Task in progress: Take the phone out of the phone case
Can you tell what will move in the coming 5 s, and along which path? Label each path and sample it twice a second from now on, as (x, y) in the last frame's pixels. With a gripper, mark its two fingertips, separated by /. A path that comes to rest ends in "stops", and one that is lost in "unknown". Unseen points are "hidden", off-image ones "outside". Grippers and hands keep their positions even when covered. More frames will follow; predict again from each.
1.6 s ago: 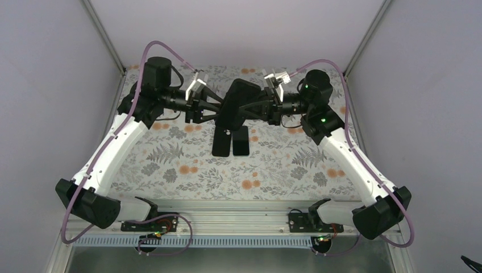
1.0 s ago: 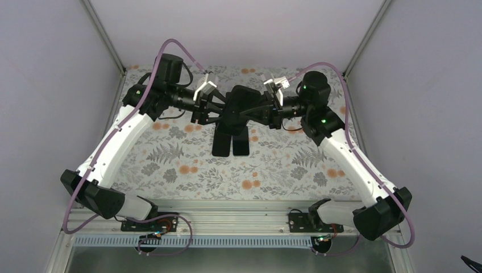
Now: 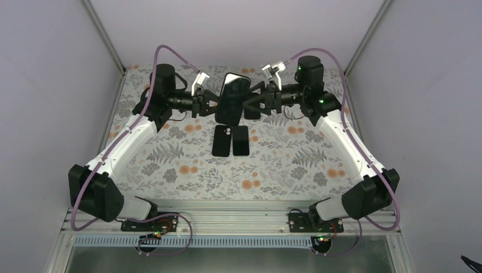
black phone case: (233, 99) (227, 90) (221, 83) (218, 87) (218, 88) (218, 89) (218, 91) (218, 92) (212, 92) (205, 97) (197, 124)
black smartphone: (233, 99) (227, 90) (221, 83) (218, 87) (218, 88) (218, 89) (218, 90) (218, 90) (220, 84) (222, 77) (231, 75)
robot's left gripper: (228, 105)/(228, 106) (224, 96)/(224, 96) (220, 90)/(220, 89) (217, 94)/(218, 92) (217, 95)/(218, 93) (217, 95)/(218, 93) (217, 96)/(218, 95) (217, 97)/(218, 95) (213, 99)/(214, 98) (204, 102)/(205, 101) (191, 130)/(193, 130)
robot's right gripper: (243, 104)/(242, 97) (247, 79)/(255, 61) (236, 84)/(252, 63) (222, 95)/(236, 74) (216, 101)/(227, 83) (216, 98)/(224, 84) (217, 97)/(222, 88) (219, 94)/(220, 93) (222, 87)/(223, 86) (229, 80)/(230, 79) (242, 78)/(243, 76)

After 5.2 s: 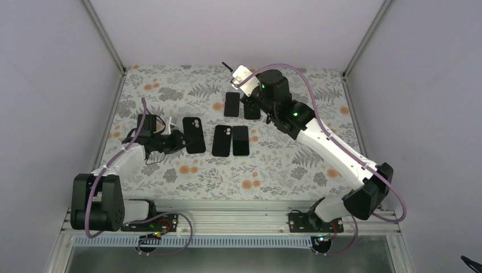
black phone case: (194, 135) (195, 134) (198, 139) (202, 140) stops
black smartphone: (235, 75) (236, 75) (236, 76) (235, 77) (235, 77) (232, 77) (227, 79) (221, 85) (217, 90) (217, 90) (211, 89)
robot's left gripper: (191, 141)/(193, 140) (192, 139)/(193, 139) (195, 144)/(196, 144) (200, 145)/(203, 144) (190, 144)/(203, 140) (183, 96)/(198, 94) (191, 74)/(200, 70) (200, 81)/(205, 73) (204, 85)/(206, 80) stops
robot's right gripper: (242, 79)/(243, 78) (242, 80)/(243, 78) (242, 80)/(243, 79) (242, 81)/(243, 80) (242, 81)/(243, 80) (240, 82)/(241, 81) (231, 85)/(231, 84) (216, 99)/(216, 98) (216, 101)/(216, 100) (215, 105)/(215, 105) (213, 113)/(214, 102)

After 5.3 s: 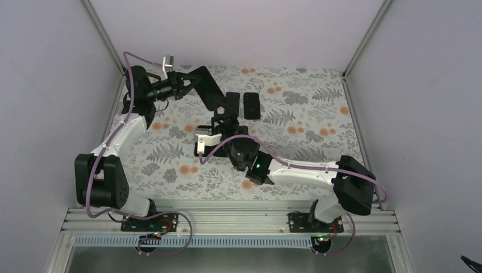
black smartphone: (208, 88) (212, 96) (215, 104) (238, 120) (242, 126) (251, 132) (258, 137) (260, 140) stops
robot's left gripper: (201, 79)/(201, 78) (198, 82)/(199, 81) (212, 94)/(212, 94) (237, 108)/(237, 109) (244, 114)/(244, 115) (241, 102)/(244, 113) (236, 97)/(243, 106) (236, 97)/(243, 103) (233, 96)/(241, 100) (232, 95)/(240, 98) (221, 93)/(233, 96)
robot's right gripper: (213, 117)/(215, 101) (200, 125)/(210, 96) (233, 107)/(245, 89) (244, 121)/(248, 114) (246, 125)/(246, 124) (254, 128)/(254, 127) (260, 136)/(260, 136) (263, 138)/(264, 138) (262, 140)/(263, 141) (259, 134)/(263, 141) (261, 132)/(271, 139)

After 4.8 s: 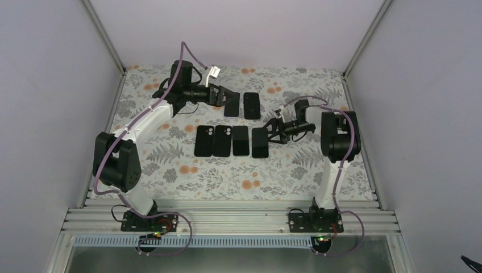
black smartphone in dark case: (252, 106) (252, 106) (252, 106) (252, 106) (252, 106) (252, 106) (254, 106) (262, 107) (264, 107) (269, 109) (270, 109)
robot's left gripper: (228, 93)/(238, 96) (208, 90)/(221, 94) (187, 86)/(204, 90) (182, 86)/(199, 88) (182, 86)/(200, 88) (182, 86)/(199, 88) (181, 86)/(199, 88) (180, 87)/(198, 88) (180, 86)/(198, 88) (174, 84)/(191, 85) (175, 83)/(192, 85)
robot's right gripper: (260, 132)/(267, 140) (265, 129)/(278, 134) (271, 105)/(288, 108) (258, 104)/(277, 105) (249, 108)/(268, 107) (244, 108)/(263, 107) (247, 108)/(263, 106) (258, 111)/(273, 107) (260, 111)/(274, 107) (264, 110)/(274, 106) (260, 92)/(278, 85)

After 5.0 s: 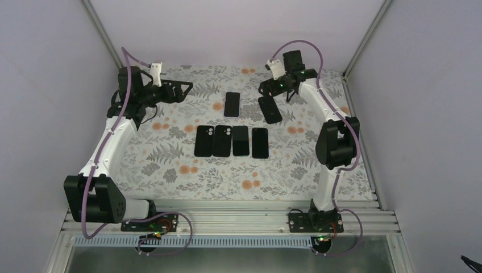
black smartphone in dark case: (270, 109) (270, 109) (270, 109) (270, 109) (270, 109) (265, 102) (248, 111) (232, 126) (227, 135) (229, 136) (231, 132)
robot's left gripper: (175, 83)/(192, 84) (175, 83)/(192, 84) (175, 83)/(192, 85) (175, 85)/(192, 86) (175, 84)/(192, 86) (182, 71)/(198, 83) (192, 87)/(196, 118) (211, 110)/(206, 136) (214, 123)/(210, 134) (213, 133)/(212, 137) (217, 125)/(216, 128)
robot's right gripper: (260, 91)/(278, 84) (264, 110)/(283, 104) (264, 115)/(282, 110) (265, 113)/(278, 109) (264, 114)/(277, 110) (261, 102)/(273, 97) (243, 117)/(251, 110) (232, 133)/(235, 125) (229, 144)/(229, 134) (231, 146)/(232, 128) (237, 135)/(241, 109)

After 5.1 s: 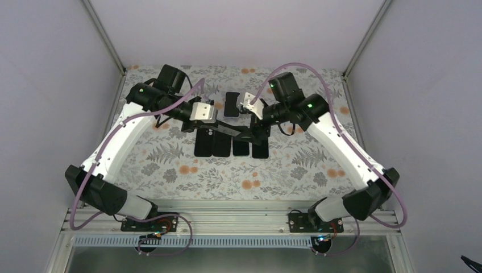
black smartphone in dark case: (231, 130) (228, 127) (227, 129) (228, 124) (232, 107) (240, 85) (246, 73) (246, 76) (246, 79) (244, 83) (244, 85)
robot's left gripper: (218, 123)/(217, 127) (220, 122)/(219, 126) (224, 124)/(223, 127) (227, 113)/(225, 128) (209, 61)/(217, 84) (212, 66)/(216, 84) (231, 87)/(230, 102) (238, 91)/(237, 97) (241, 94)/(241, 96) (238, 97)/(238, 99) (238, 96)/(238, 100)
robot's right gripper: (236, 138)/(240, 113) (236, 137)/(238, 126) (233, 140)/(235, 133) (234, 138)/(234, 136) (233, 110)/(234, 108) (240, 81)/(240, 80) (239, 78)/(239, 77) (238, 82)/(238, 81) (238, 84)/(238, 83) (243, 89)/(244, 84) (244, 87)/(244, 86)

